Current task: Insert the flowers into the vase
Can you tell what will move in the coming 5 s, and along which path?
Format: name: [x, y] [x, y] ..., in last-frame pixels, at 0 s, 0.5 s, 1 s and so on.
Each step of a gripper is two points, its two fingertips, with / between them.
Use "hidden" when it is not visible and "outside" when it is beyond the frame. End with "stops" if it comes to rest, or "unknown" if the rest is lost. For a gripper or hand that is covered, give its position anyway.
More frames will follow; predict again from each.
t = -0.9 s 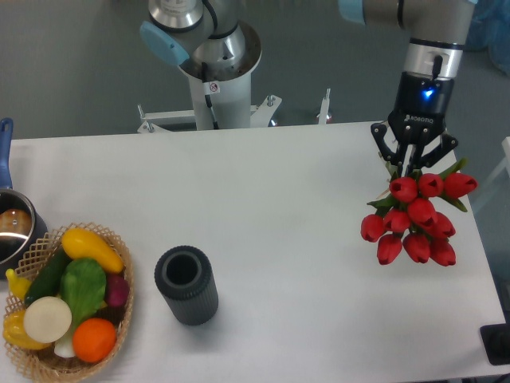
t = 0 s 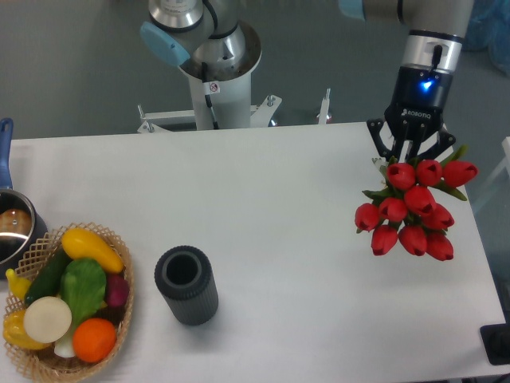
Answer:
red tulip bouquet: [412, 203] [343, 189] [236, 163] [171, 153] [147, 166] [139, 180] [138, 190] [142, 202] [151, 215] [166, 227] [180, 238]
gripper: [404, 186]/[393, 184] [338, 201]/[327, 196] [253, 202]/[244, 195] [192, 206]/[186, 198] [168, 218]/[163, 211] [161, 228]/[156, 221] [158, 235]/[153, 228] [159, 242]/[154, 234] [165, 249]/[160, 240] [175, 258]/[170, 249] [190, 265]/[184, 257]

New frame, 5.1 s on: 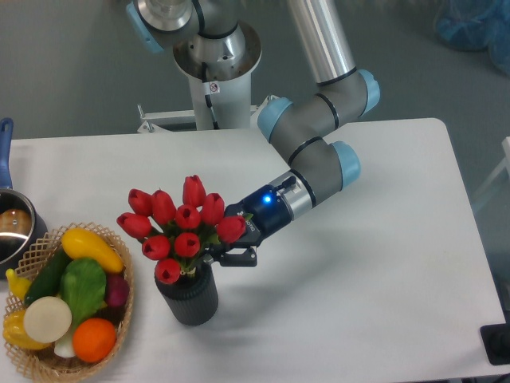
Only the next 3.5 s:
red tulip bouquet: [183, 240] [184, 245] [179, 249] [169, 253] [163, 255] stops
gripper: [191, 266]/[185, 257] [191, 270]/[186, 262] [196, 276]/[183, 256] [213, 282]/[185, 242] [275, 263]/[238, 227] [363, 227]/[317, 203] [450, 175]/[399, 164] [490, 112]/[439, 108]

